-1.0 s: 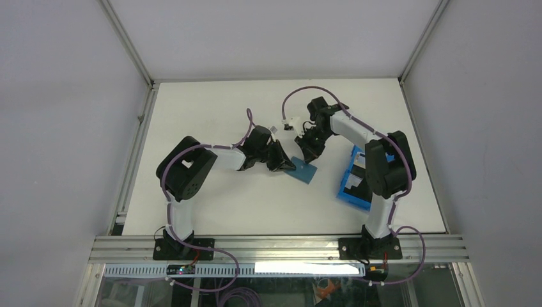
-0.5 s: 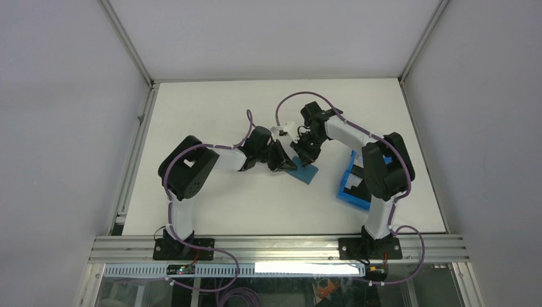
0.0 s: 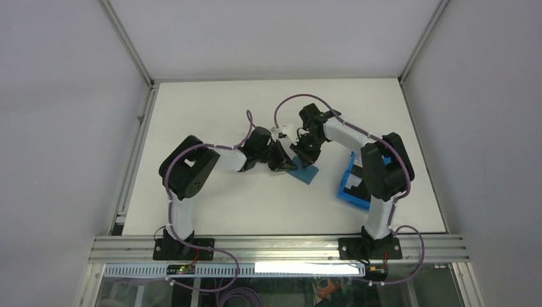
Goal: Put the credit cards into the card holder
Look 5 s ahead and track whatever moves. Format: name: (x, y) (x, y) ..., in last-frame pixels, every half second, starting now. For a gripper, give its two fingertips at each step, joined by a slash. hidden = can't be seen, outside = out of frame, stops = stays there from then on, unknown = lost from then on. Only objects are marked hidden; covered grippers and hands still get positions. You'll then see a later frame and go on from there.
robot's left gripper: (297, 167)/(297, 167) (297, 168)/(297, 167) (297, 168)/(297, 167) (297, 168)/(298, 167) (297, 168)/(298, 167) (297, 168)/(298, 167) (296, 168)/(297, 167) (296, 168)/(297, 167) (296, 167)/(297, 166) (288, 159)/(290, 157) (265, 157)/(269, 156)

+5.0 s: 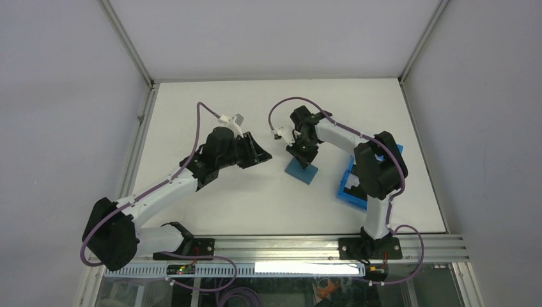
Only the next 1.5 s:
robot's left gripper: (266, 158)/(271, 156) (241, 155)/(258, 150) (204, 117)/(224, 114) (192, 124)/(212, 122)
robot's right gripper: (304, 168)/(304, 167) (312, 144)/(320, 132) (371, 89)/(398, 83) (390, 72)/(420, 79)

